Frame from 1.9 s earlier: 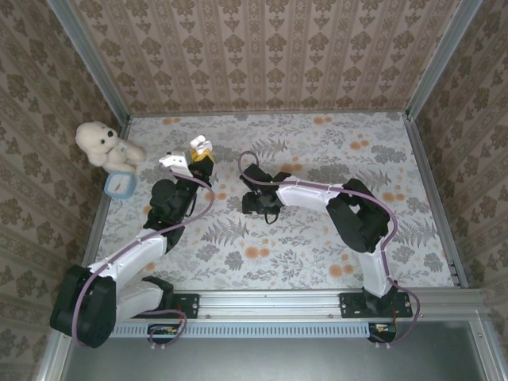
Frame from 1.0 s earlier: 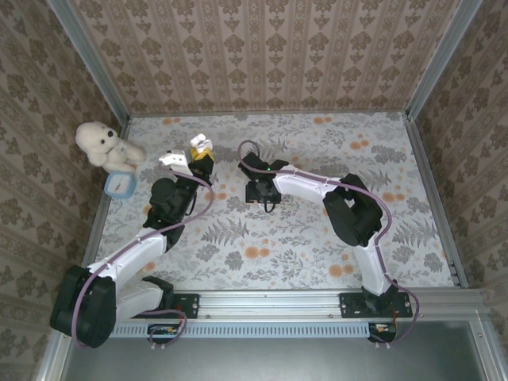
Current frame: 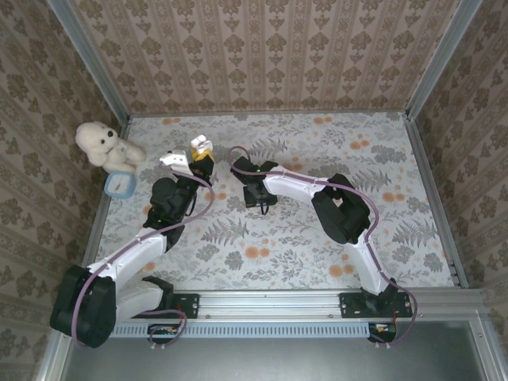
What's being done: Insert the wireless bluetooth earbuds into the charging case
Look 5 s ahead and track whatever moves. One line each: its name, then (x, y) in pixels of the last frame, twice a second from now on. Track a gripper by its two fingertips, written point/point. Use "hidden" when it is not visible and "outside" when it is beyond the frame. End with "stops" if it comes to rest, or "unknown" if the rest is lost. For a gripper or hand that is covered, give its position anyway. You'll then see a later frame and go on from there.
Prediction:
white charging case: (202, 144) (203, 144) (205, 144) (207, 144) (209, 144) stops
robot's left gripper: (202, 150)/(207, 151) (205, 151)/(209, 152) (207, 152)/(212, 152) (208, 151)/(213, 152) (210, 152)/(215, 152) stops
robot's right gripper: (254, 203)/(266, 201) (253, 203)/(265, 202) (255, 201)/(264, 200) (255, 201)/(264, 200) (254, 202)/(263, 200) (259, 203)/(262, 202) (259, 205)/(267, 204) (258, 211)/(268, 210) (255, 215)/(268, 214) (256, 199)/(272, 201) (258, 207)/(273, 209)

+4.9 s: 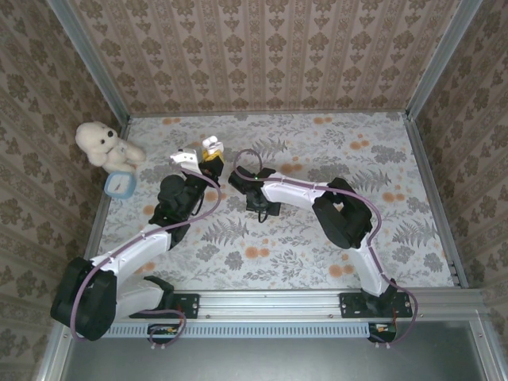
white charging case: (213, 144) (213, 144) (213, 144) (219, 147) (228, 151) (236, 155) (254, 149) (267, 141) (275, 133) (281, 127) (279, 126)
robot's left gripper: (213, 151)/(218, 152) (213, 151)/(218, 152) (213, 151)/(218, 152) (212, 150)/(217, 151) (212, 150)/(217, 151) (230, 158)/(234, 161) (256, 159)/(260, 164) (271, 137)/(277, 141) (281, 135)/(287, 139) stops
robot's right gripper: (258, 206)/(274, 209) (257, 206)/(271, 208) (258, 206)/(266, 206) (260, 205)/(266, 206) (269, 194)/(275, 195) (285, 158)/(291, 160) (284, 132)/(291, 133) (282, 126)/(288, 126) (284, 125)/(289, 124) stops

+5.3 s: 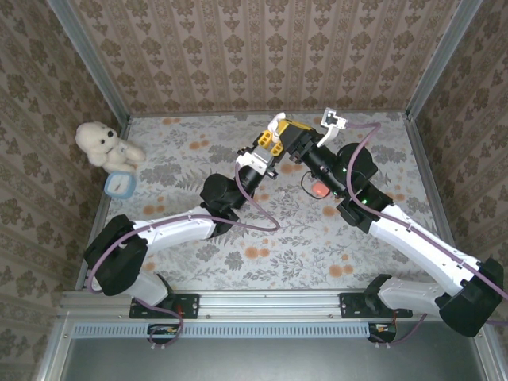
white charging case: (278, 125) (275, 123) (275, 123) (276, 125) (278, 129) (278, 134) (267, 139) (250, 143) (233, 147) (220, 151) (219, 151)
white earbud: hidden hidden hidden hidden hidden hidden (274, 138) (256, 142) (239, 147) (225, 150) (225, 150)
robot's left gripper: (278, 133)/(284, 137) (276, 131)/(282, 135) (275, 131)/(281, 135) (276, 133)/(282, 136) (277, 136)/(283, 140) (279, 141)/(284, 145) (261, 145)/(266, 149) (227, 148)/(232, 152) (220, 154)/(226, 158) stops
robot's right gripper: (281, 123)/(285, 123) (274, 124)/(279, 123) (272, 125)/(277, 124) (271, 127)/(279, 125) (274, 126)/(283, 125) (278, 123)/(289, 125) (300, 129)/(315, 132) (294, 174)/(312, 181) (277, 188)/(293, 191) stops

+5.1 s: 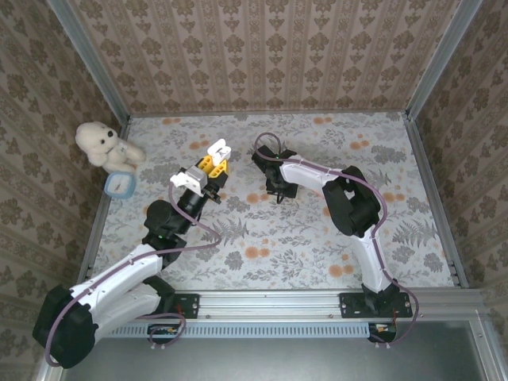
white charging case: (219, 151) (219, 151) (220, 151) (232, 152) (253, 155) (274, 155) (283, 150) (286, 149) stops
white earbud: (225, 150) (225, 150) (226, 150) (238, 152) (259, 157) (280, 157) (289, 151) hidden hidden hidden hidden
robot's left gripper: (218, 157)/(224, 160) (218, 157)/(224, 160) (219, 157)/(224, 161) (226, 159)/(231, 162) (251, 160)/(254, 164) (274, 161)/(277, 165) (282, 154)/(285, 159) (285, 154)/(288, 159) stops
robot's right gripper: (279, 191)/(290, 193) (279, 191)/(287, 193) (282, 190)/(290, 191) (288, 166)/(296, 168) (303, 136)/(312, 138) (301, 132)/(311, 133) (301, 133)/(310, 133) (297, 135)/(306, 135) (296, 137)/(304, 137) stops

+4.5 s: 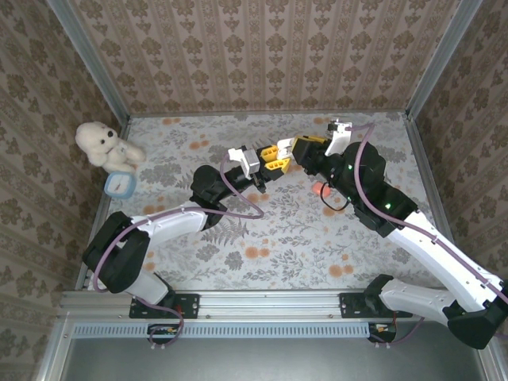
white charging case: (287, 148) (287, 148) (288, 148) (288, 147) (287, 146) (285, 145) (278, 145) stops
robot's left gripper: (286, 153)/(289, 159) (286, 152)/(289, 158) (286, 152)/(289, 158) (286, 152)/(289, 158) (286, 151)/(288, 157) (284, 150)/(287, 155) (274, 149)/(277, 154) stops
robot's right gripper: (295, 139)/(304, 139) (295, 140)/(303, 140) (294, 141)/(302, 140) (293, 143)/(301, 141) (290, 146)/(298, 144) (287, 147)/(297, 145) (277, 146)/(289, 145) (275, 145)/(288, 143) (273, 147)/(286, 145) (280, 143)/(293, 141) (303, 119)/(316, 121)

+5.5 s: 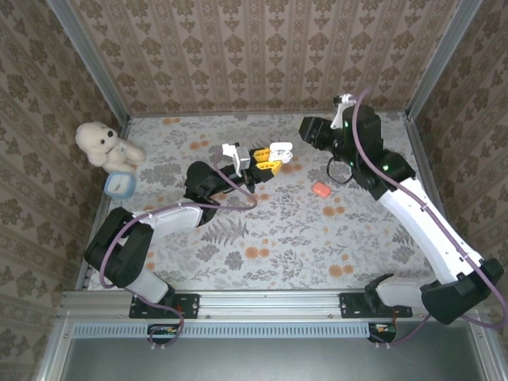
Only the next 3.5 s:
white charging case: (281, 152) (282, 154) (275, 153) (268, 159) (259, 187) hidden (257, 191) (257, 191)
robot's left gripper: (278, 156)/(280, 161) (279, 158)/(280, 163) (277, 155)/(278, 160) (264, 163)/(268, 165) (256, 190)/(259, 189) (229, 185)/(252, 183) (161, 160)/(192, 160) (152, 185)/(180, 185)
robot's right gripper: (304, 122)/(316, 126) (282, 123)/(292, 125) (281, 141)/(292, 142) (310, 172)/(325, 177) (319, 179)/(334, 186) (320, 173)/(346, 185) (351, 169)/(381, 179) (352, 184)/(381, 189)

